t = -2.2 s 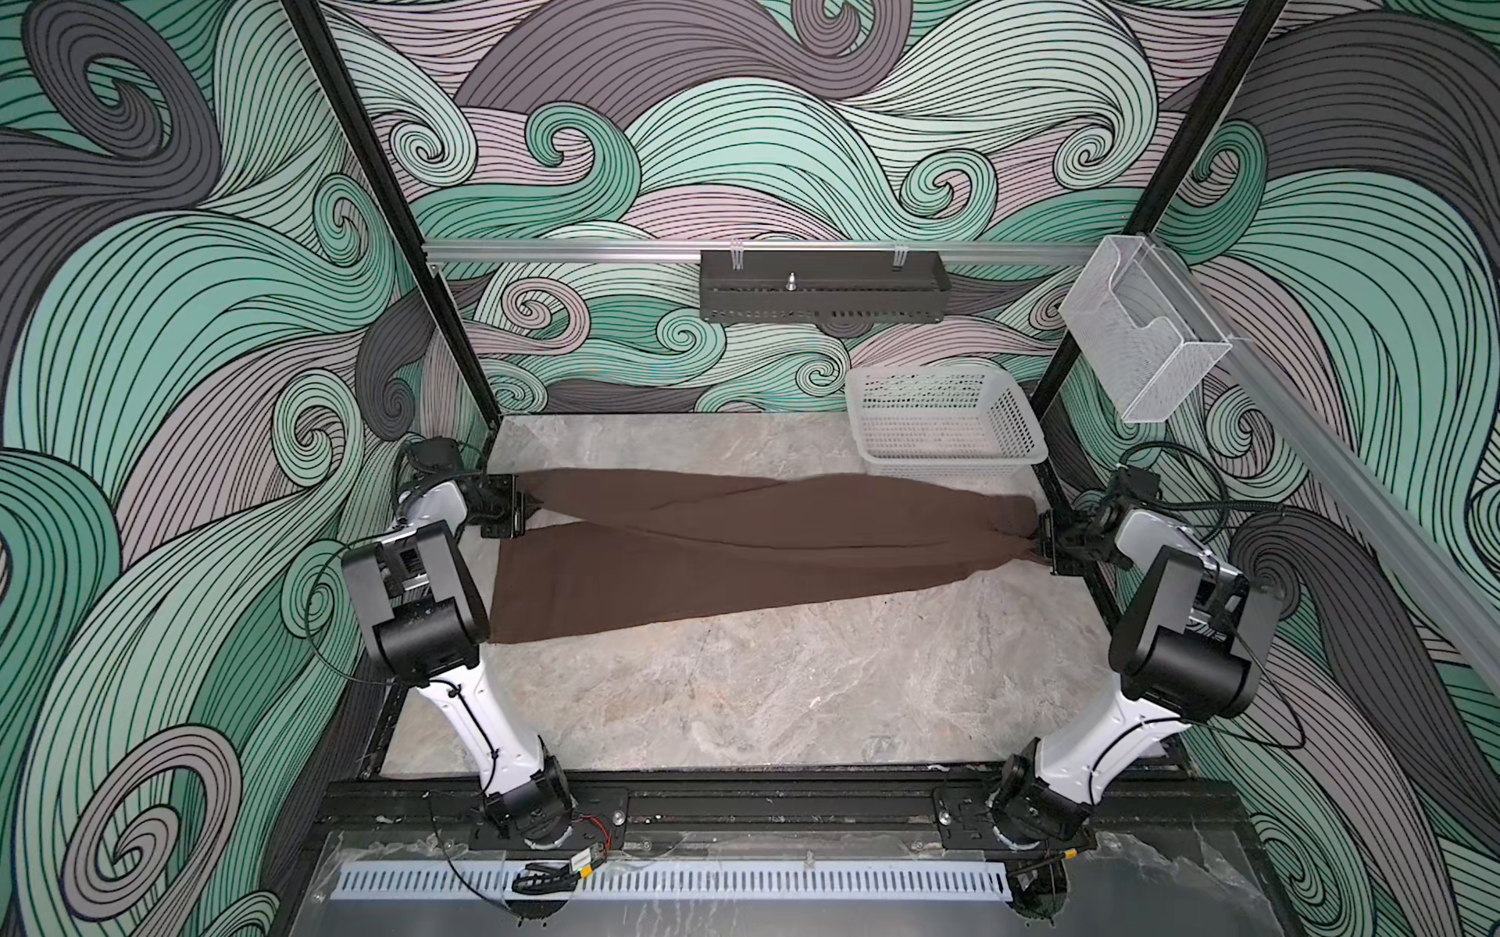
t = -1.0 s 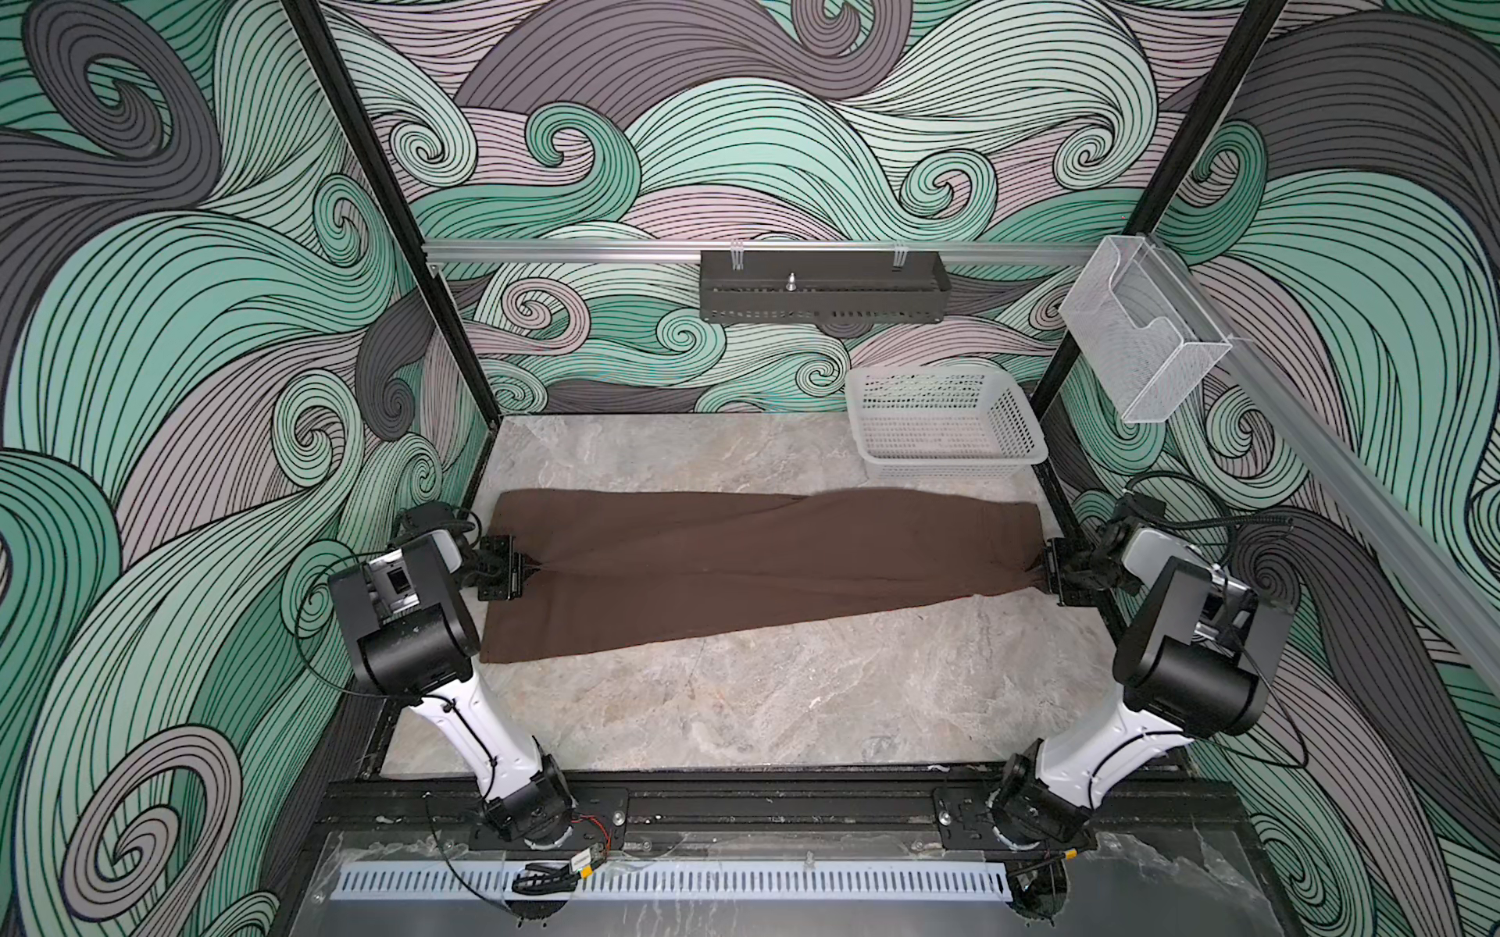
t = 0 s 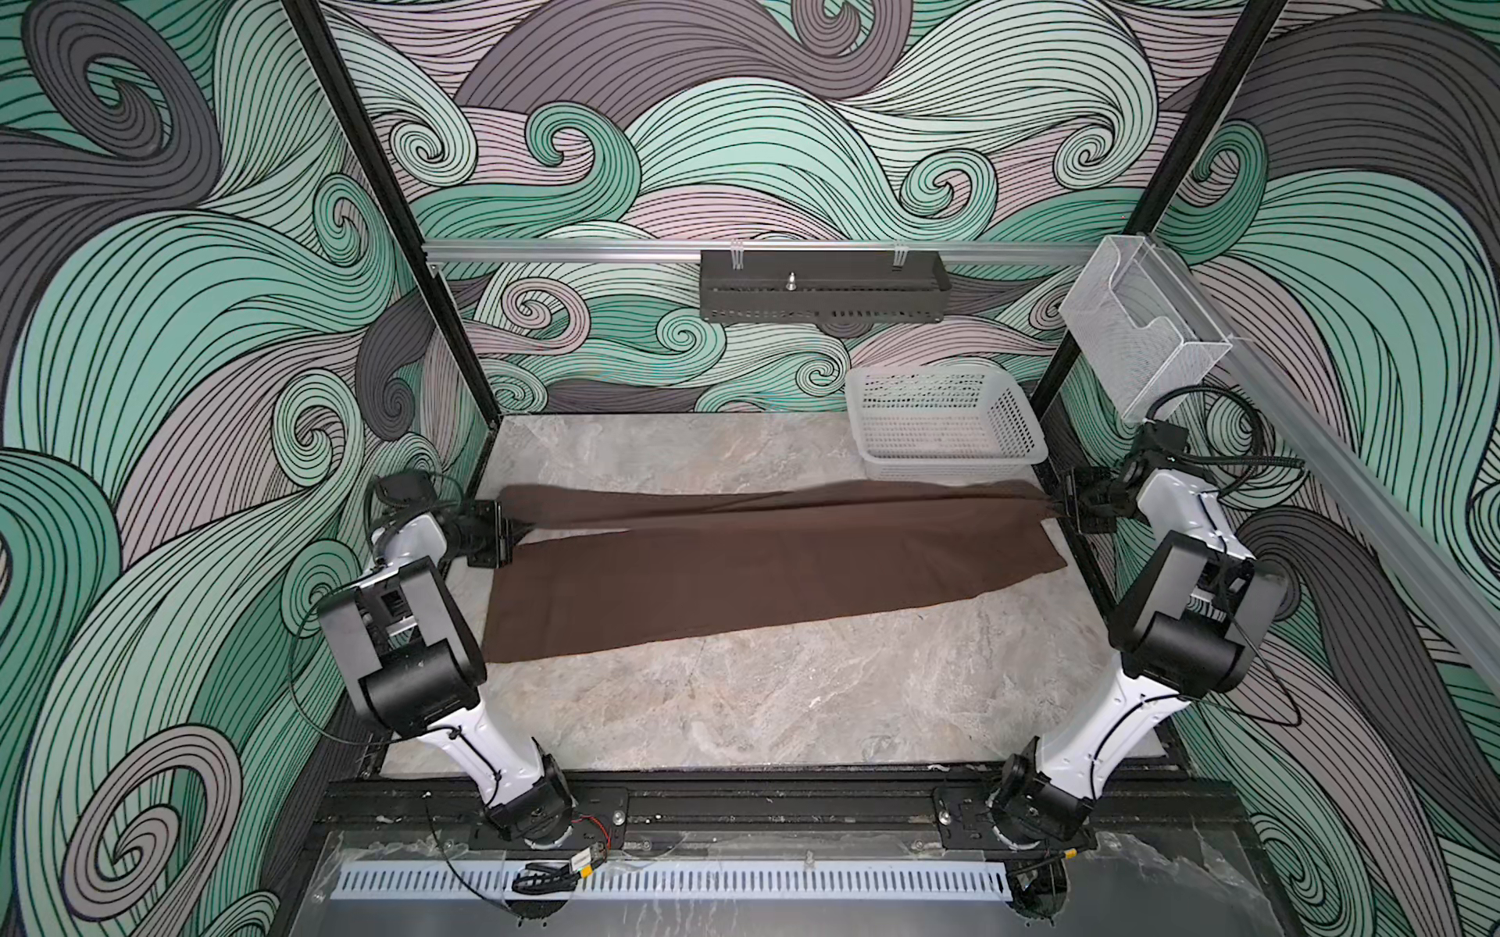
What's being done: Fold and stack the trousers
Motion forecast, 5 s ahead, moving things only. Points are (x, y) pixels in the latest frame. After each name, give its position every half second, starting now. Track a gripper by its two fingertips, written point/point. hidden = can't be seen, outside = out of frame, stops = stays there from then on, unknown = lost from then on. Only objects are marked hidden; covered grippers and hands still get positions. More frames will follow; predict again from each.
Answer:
brown trousers: (748, 565) (763, 571) (774, 575) (779, 582) (783, 588) (785, 588) (787, 588) (794, 576) (800, 562) stops
left gripper: (530, 527)/(530, 532) (545, 570)/(545, 575) (551, 586)/(551, 590) (555, 609)/(555, 614) (558, 632)/(558, 637) (572, 610)/(564, 633) (587, 588)/(569, 629) (597, 564)/(578, 605) (591, 528)/(571, 562) (551, 486)/(521, 530) (535, 532)/(507, 582)
right gripper: (1048, 494)/(1048, 499) (1058, 530)/(1058, 534) (1068, 549)/(1068, 553) (1074, 562)/(1074, 567) (1080, 576)/(1080, 581) (1040, 550)/(1052, 571) (1000, 524)/(1024, 561) (985, 536)/(1011, 575) (987, 566)/(1010, 600) stops

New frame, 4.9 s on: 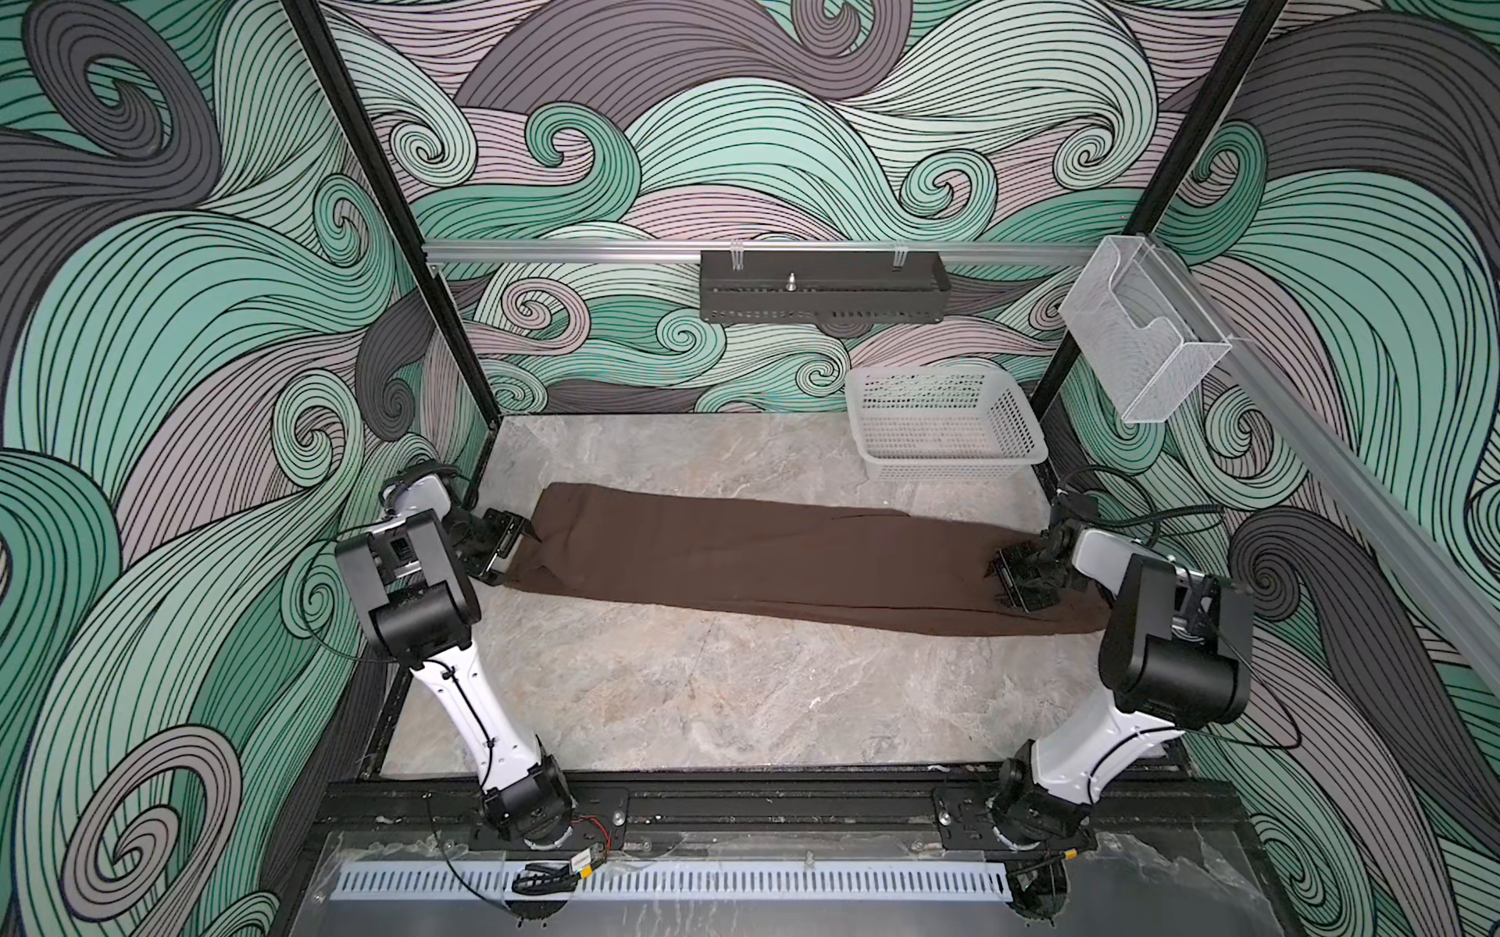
left gripper: (534, 529)/(504, 581) (537, 543)/(520, 588) (533, 551)/(528, 563) (524, 534)/(509, 565) (527, 517)/(503, 553) (532, 501)/(502, 536) (540, 503)/(504, 536) (541, 520)/(506, 548) (549, 532)/(525, 552) (562, 541)/(555, 550) (518, 522)/(508, 531)
right gripper: (987, 572)/(1008, 607) (987, 572)/(1008, 607) (987, 572)/(1008, 607) (987, 572)/(1008, 607) (987, 572)/(1008, 607) (987, 572)/(1008, 607) (939, 566)/(968, 598) (844, 568)/(881, 589) (806, 571)/(846, 587) stops

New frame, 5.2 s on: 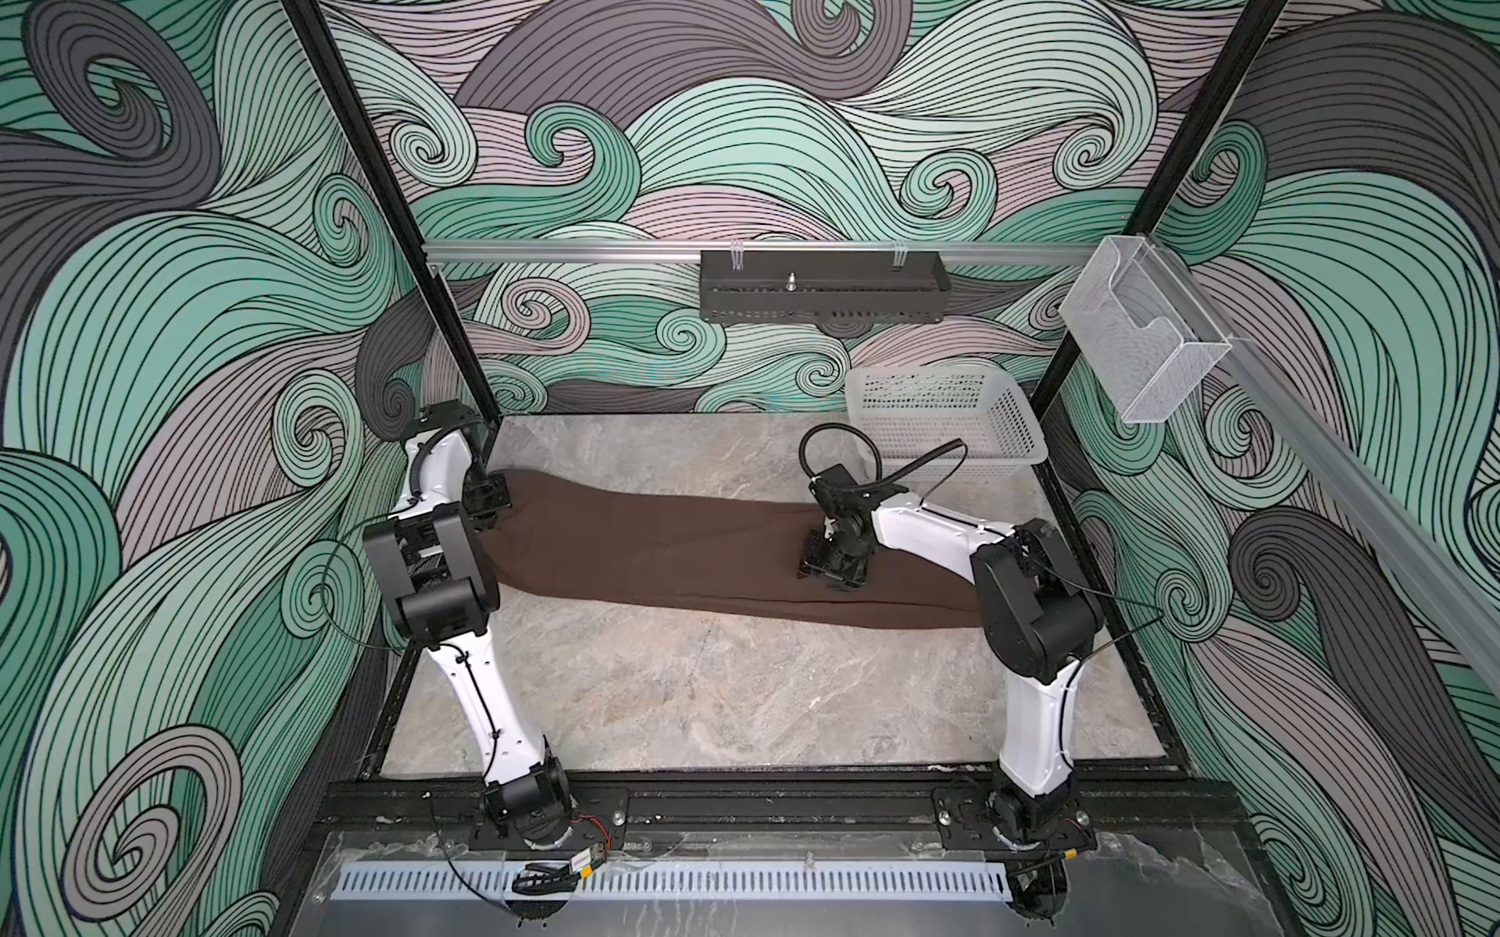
brown trousers: (773, 555) (762, 558) (797, 561) (812, 562) stops
left gripper: (504, 515)/(492, 525) (518, 513)/(509, 520) (623, 512)/(614, 515) (712, 528)/(702, 528) (753, 536)/(744, 536) (772, 541)/(763, 541) (801, 520)/(747, 530) (746, 515)/(688, 535) (654, 529)/(612, 557) (638, 526)/(596, 554) (640, 520)/(596, 551)
right gripper: (799, 572)/(841, 588) (802, 565)/(844, 581) (838, 545)/(879, 565) (872, 538)/(912, 563) (879, 545)/(919, 568) (879, 548)/(921, 571) (882, 543)/(925, 566) (823, 540)/(866, 557) (750, 547)/(794, 556) (797, 567)/(845, 576) (824, 559)/(872, 568)

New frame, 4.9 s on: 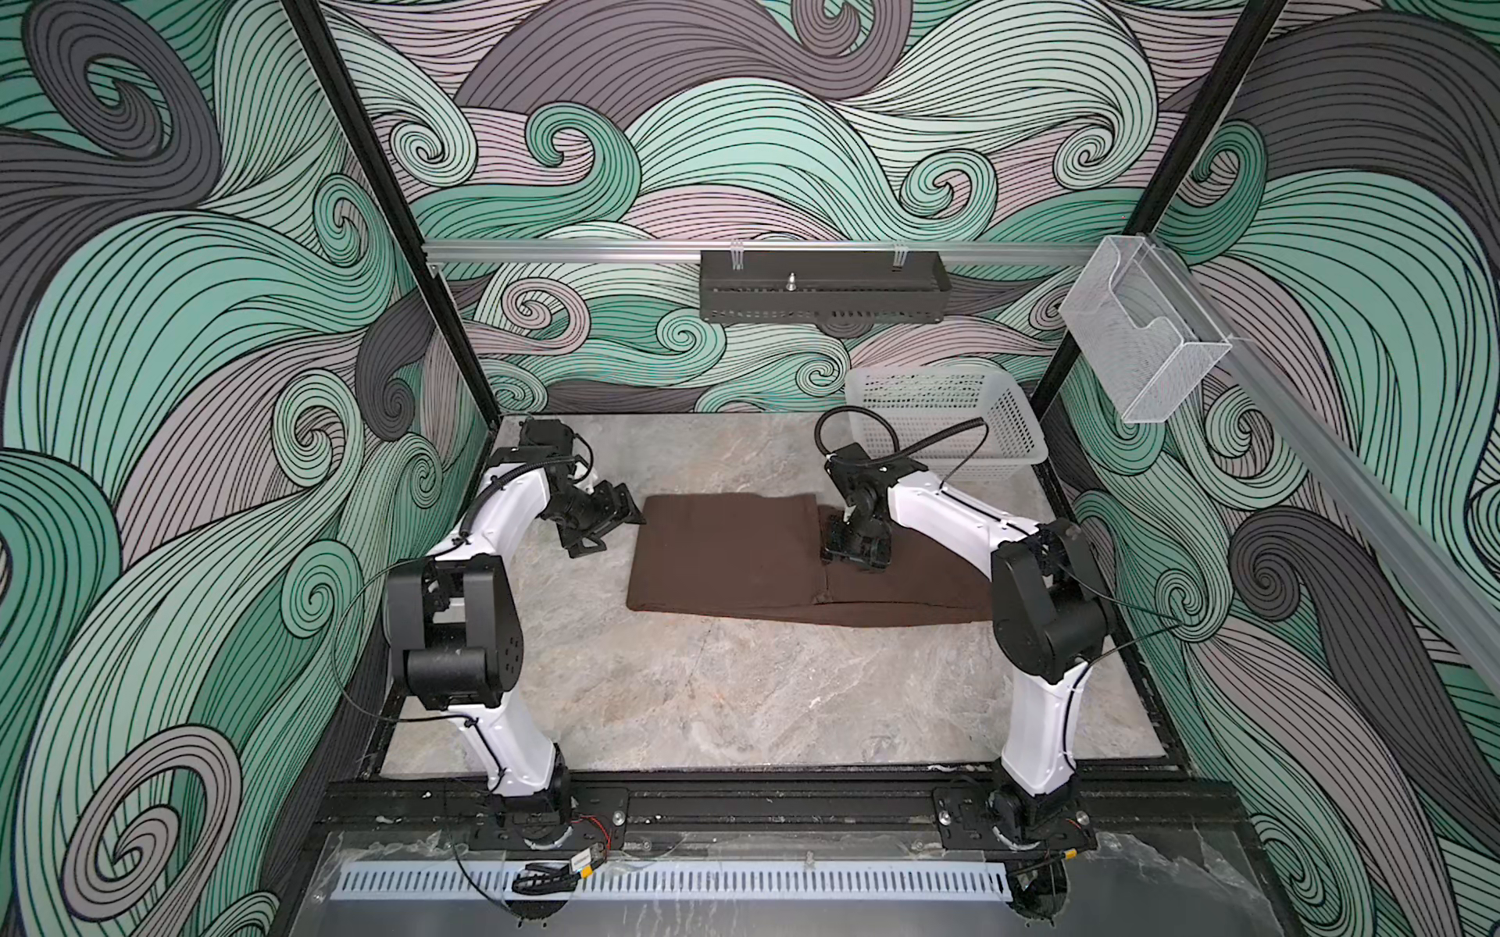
brown trousers: (823, 562) (823, 562) (824, 563) (827, 567) (827, 567) (828, 567) (789, 563) (722, 558) (705, 560) (732, 560) (766, 568)
left gripper: (642, 520)/(598, 550) (632, 520)/(589, 552) (624, 521)/(582, 554) (629, 529)/(589, 561) (643, 550)/(614, 577) (651, 567)/(634, 584) (622, 559)/(615, 568) (562, 538)/(555, 549) (544, 543)/(537, 552) (604, 535)/(595, 541) (748, 532)/(739, 535)
right gripper: (825, 558)/(877, 567) (820, 565)/(856, 572) (817, 575)/(839, 579) (826, 582)/(850, 587) (846, 558)/(893, 572) (870, 552)/(917, 569) (896, 557)/(939, 581) (902, 558)/(938, 586) (877, 564)/(908, 588) (868, 571)/(890, 588) (861, 574)/(884, 586)

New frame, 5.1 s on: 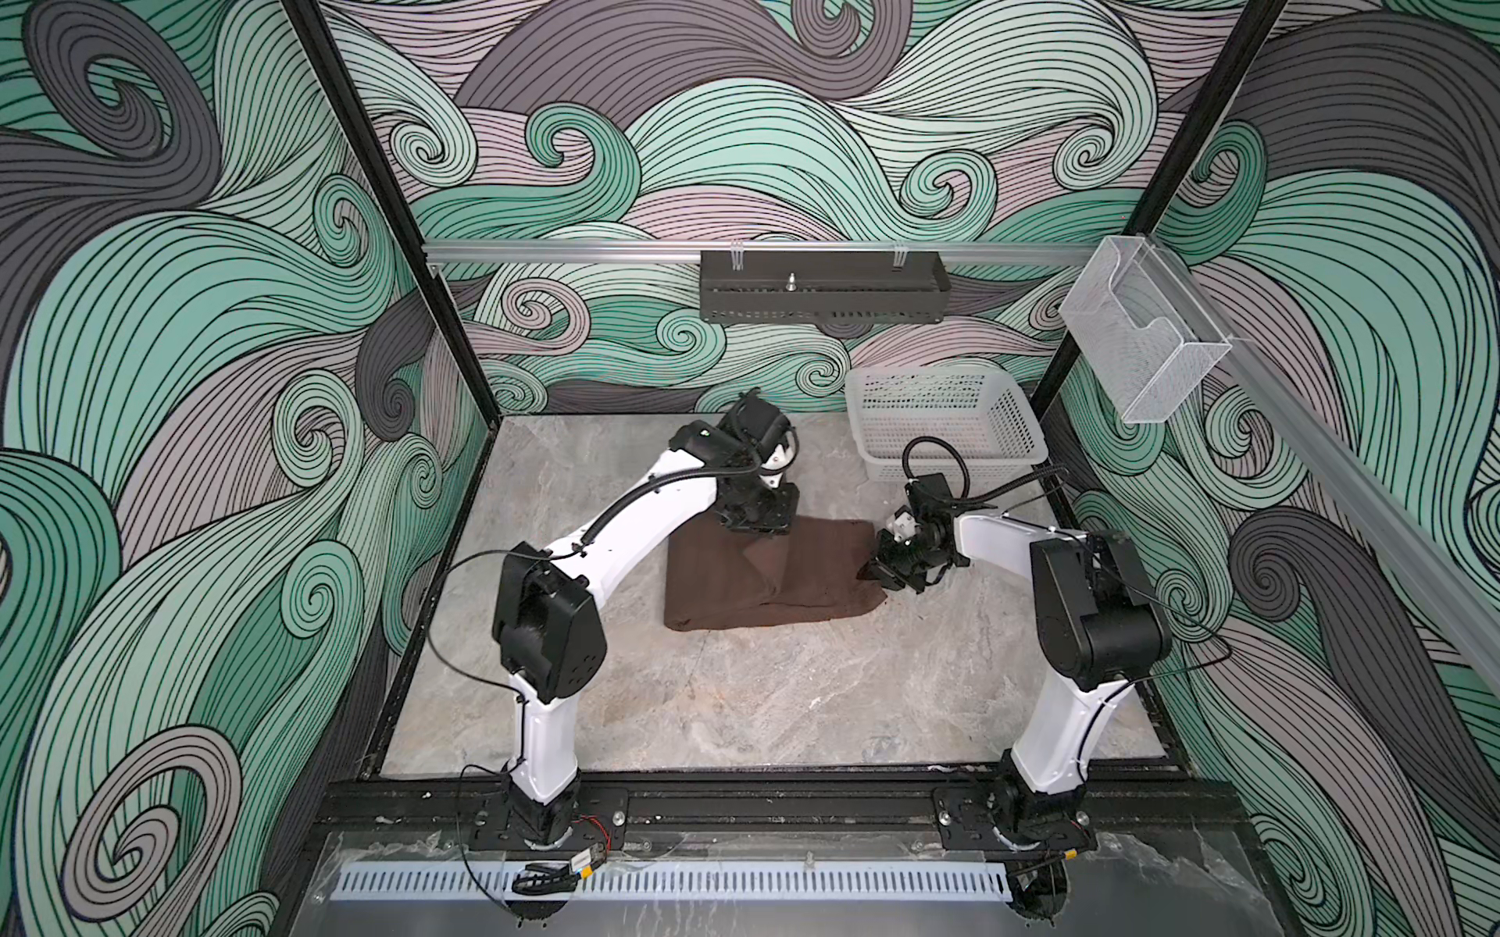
brown trousers: (771, 569) (778, 571) (780, 569) (780, 569) (784, 566) (787, 565) (787, 565) (760, 562) (727, 560) stops
left gripper: (769, 532)/(759, 534) (820, 542)/(811, 544) (842, 550)/(833, 550) (848, 550)/(839, 553) (855, 551)/(836, 553) (875, 553)/(826, 555) (763, 542)/(714, 557) (705, 538)/(664, 559) (672, 524)/(627, 548) (735, 551)/(667, 562) (754, 587)/(684, 587)
right gripper: (860, 574)/(884, 586) (860, 573)/(884, 586) (860, 572)/(884, 586) (858, 572)/(881, 586) (868, 559)/(897, 583) (900, 542)/(931, 568) (859, 545)/(894, 567) (826, 560)/(865, 579) (799, 560)/(836, 578) (849, 547)/(861, 573) (853, 562)/(872, 597)

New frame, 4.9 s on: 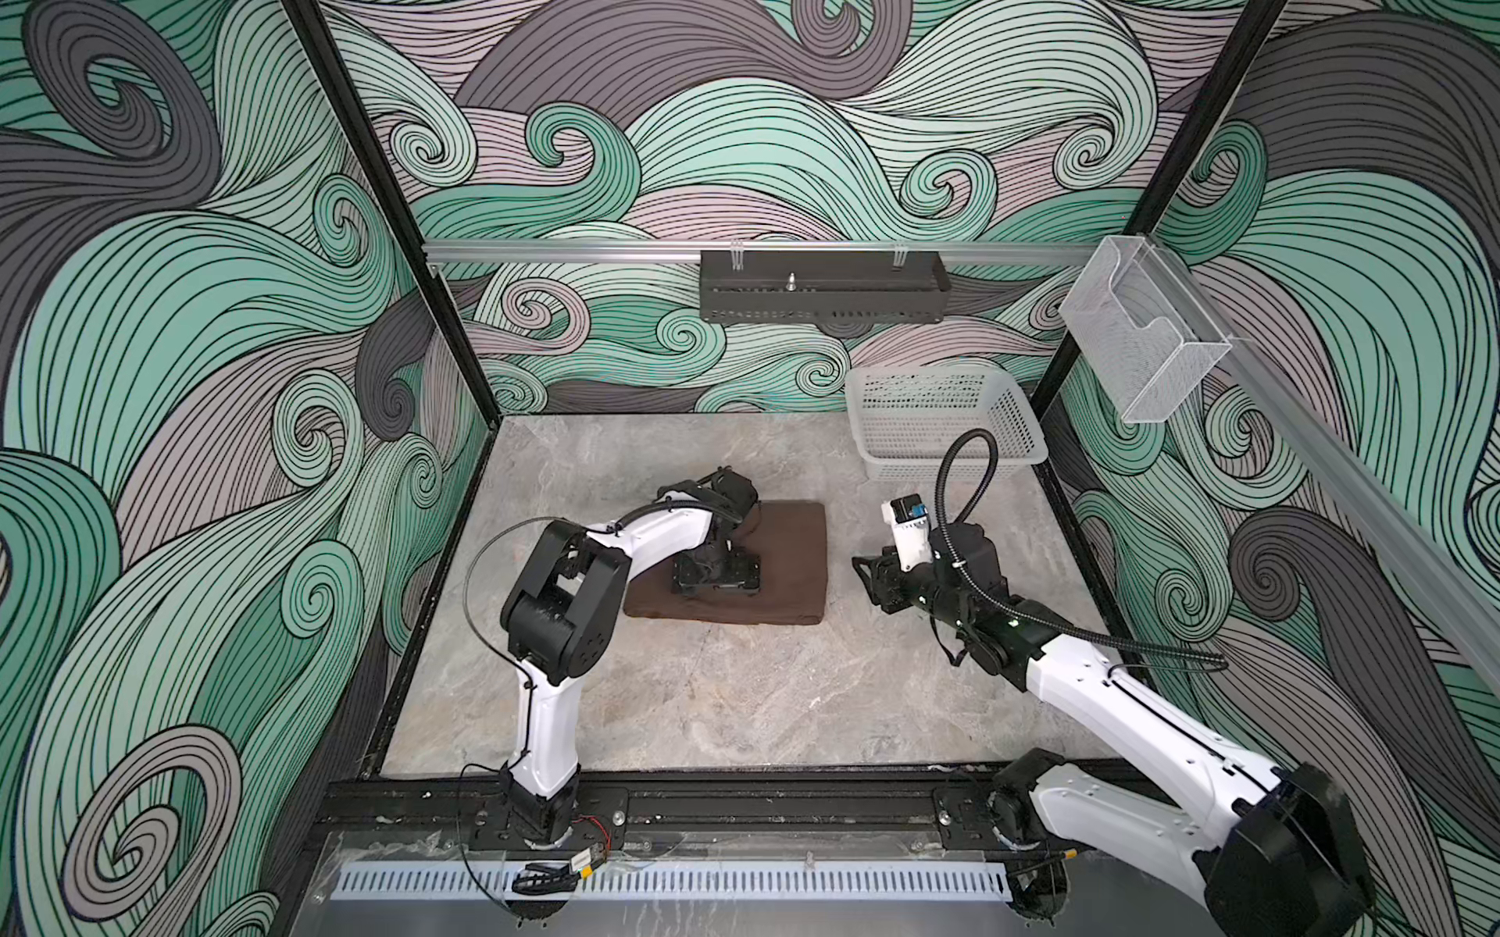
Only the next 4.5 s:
brown trousers: (727, 560) (708, 546) (640, 502) (586, 471) (560, 459) stops
left gripper: (755, 588)/(684, 588) (734, 570)/(666, 570) (656, 519)/(601, 521) (601, 490)/(553, 492) (577, 475)/(532, 477) (562, 448)/(524, 460) (564, 487)/(569, 509) (561, 540)/(571, 555) stops
right gripper: (853, 562)/(872, 597) (851, 561)/(871, 596) (841, 555)/(862, 590) (829, 546)/(850, 581) (824, 544)/(845, 577) (838, 532)/(858, 570) (890, 538)/(895, 577) (936, 550)/(930, 582) stops

